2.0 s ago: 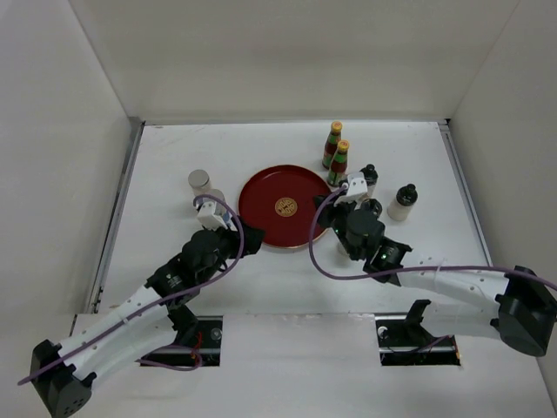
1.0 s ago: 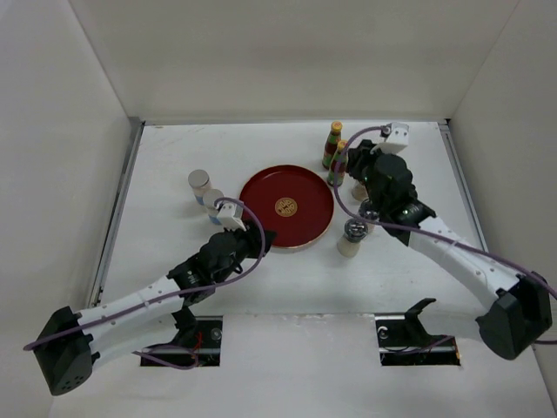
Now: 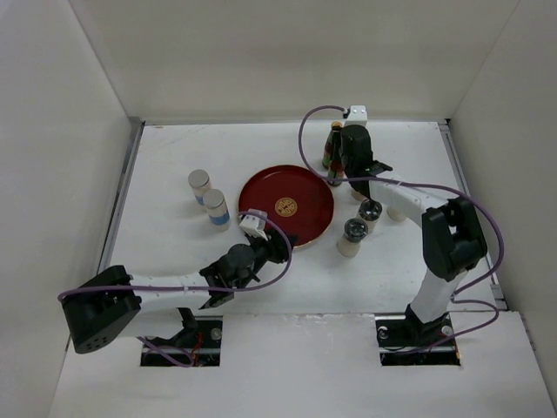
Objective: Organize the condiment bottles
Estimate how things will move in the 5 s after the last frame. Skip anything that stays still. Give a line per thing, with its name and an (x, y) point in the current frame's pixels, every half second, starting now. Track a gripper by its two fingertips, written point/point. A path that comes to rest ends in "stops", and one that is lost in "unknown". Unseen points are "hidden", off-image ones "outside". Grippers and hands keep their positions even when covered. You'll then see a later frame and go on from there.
yellow-capped red sauce bottle: (337, 163) (332, 162) (296, 157) (283, 160) stops
yellow-capped red sauce bottle: (332, 145) (332, 145) (332, 145) (332, 145) (332, 145) hidden (332, 145) (331, 145) (316, 158) (300, 167) (299, 167)
robot's left gripper: (286, 232)/(296, 235) (273, 228)/(284, 229) (260, 225)/(271, 225) (256, 224)/(268, 223) stops
robot's right gripper: (335, 144)/(346, 143) (341, 139)/(353, 138) (292, 135)/(303, 133) (277, 143)/(288, 140) (271, 139)/(290, 136) (312, 107)/(335, 107) (324, 124)/(345, 124) (329, 125)/(340, 125) (313, 131)/(324, 130) (294, 147)/(305, 145) (291, 142)/(313, 139)

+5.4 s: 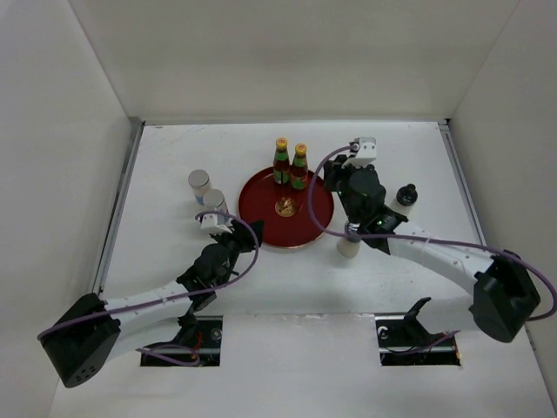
white shaker with blue label: (217, 210) (217, 210) (217, 210) (217, 210) (247, 187) (259, 178) (262, 175) stops
white shaker with blue label: (201, 189) (201, 189) hidden hidden (201, 189) hidden hidden hidden hidden hidden (249, 183)
robot's left gripper: (248, 222)/(261, 220) (204, 200)/(232, 186) (197, 209)/(226, 198) (204, 204)/(224, 198) (233, 169)/(253, 164) (254, 168)/(273, 166) (246, 164)/(273, 160) (187, 172)/(214, 160) (186, 185)/(211, 173) (194, 183)/(213, 175) (234, 175)/(255, 172)
robot's right gripper: (323, 161)/(324, 161) (314, 202)/(336, 199) (309, 205)/(331, 202) stops

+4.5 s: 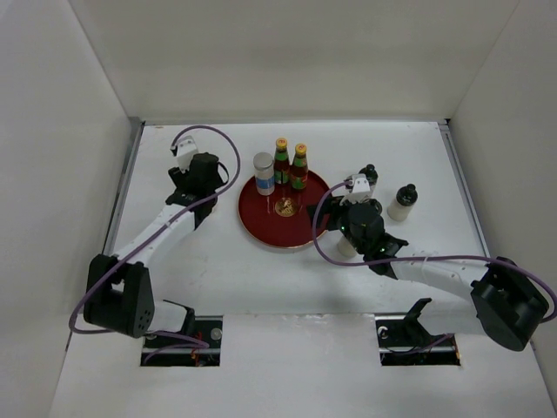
grinder jar with shiny dark lid: (352, 238) (352, 238) (352, 238) (352, 238) (352, 238) (352, 238) (336, 222) (290, 210) (263, 215) (258, 218) (258, 218)
robot's left gripper: (191, 184)/(209, 176) (232, 173)/(252, 170) (240, 179)/(263, 176) (226, 182)/(253, 176) (252, 209)/(257, 209) (242, 221)/(252, 219) (240, 222)/(252, 220) (227, 223)/(240, 218) (212, 226)/(230, 215) (215, 226)/(233, 216) (220, 228)/(240, 219)
robot's right gripper: (307, 205)/(329, 203) (310, 204)/(331, 202) (310, 204)/(333, 202) (324, 197)/(330, 197) (345, 217)/(375, 218) (344, 232)/(370, 233) (333, 217)/(356, 216) (276, 198)/(297, 193) (248, 213)/(268, 205) (291, 193)/(318, 191) (358, 202)/(387, 208)

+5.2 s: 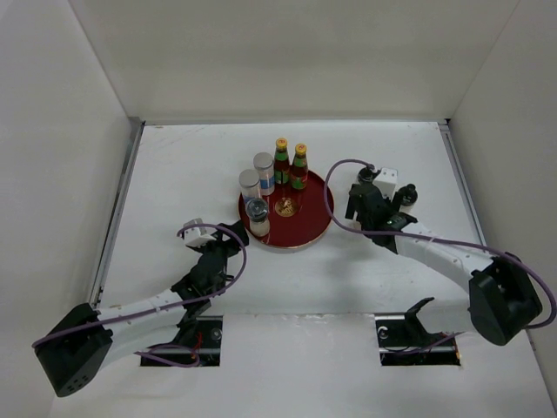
grinder jar with shiny dark lid: (367, 217) (349, 213) (299, 199) (283, 196) stops
black-capped brown spice bottle: (365, 183) (365, 183) (365, 183) (365, 183) (365, 183) (365, 183) (364, 182) (346, 174) (320, 191) stops
robot's right gripper: (357, 206)/(384, 211) (343, 199)/(365, 201) (283, 184)/(304, 182) (270, 186)/(294, 183) (314, 172)/(325, 172) (359, 170)/(384, 177) (360, 171)/(378, 175) (339, 163)/(358, 165) (313, 182)/(332, 181) (328, 172)/(355, 174) (394, 182)/(420, 195)

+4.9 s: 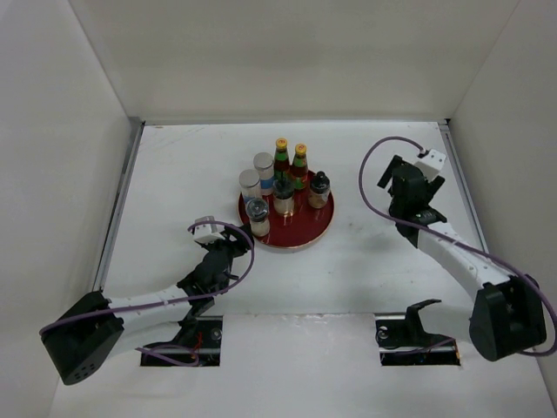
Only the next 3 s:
black-capped white spice bottle: hidden hidden (338, 202) (305, 215) (295, 220) stops
robot's left gripper: (229, 228)/(248, 223) (229, 228)/(248, 223) (229, 228)/(248, 223) (231, 226)/(244, 222) (242, 218)/(245, 217) (218, 209)/(232, 204) (208, 230)/(225, 220)
robot's right gripper: (393, 173)/(419, 186) (398, 190)/(417, 199) (355, 188)/(376, 191) (291, 211)/(310, 208) (285, 202)/(313, 195) (341, 167)/(370, 173) (345, 173)/(373, 181)

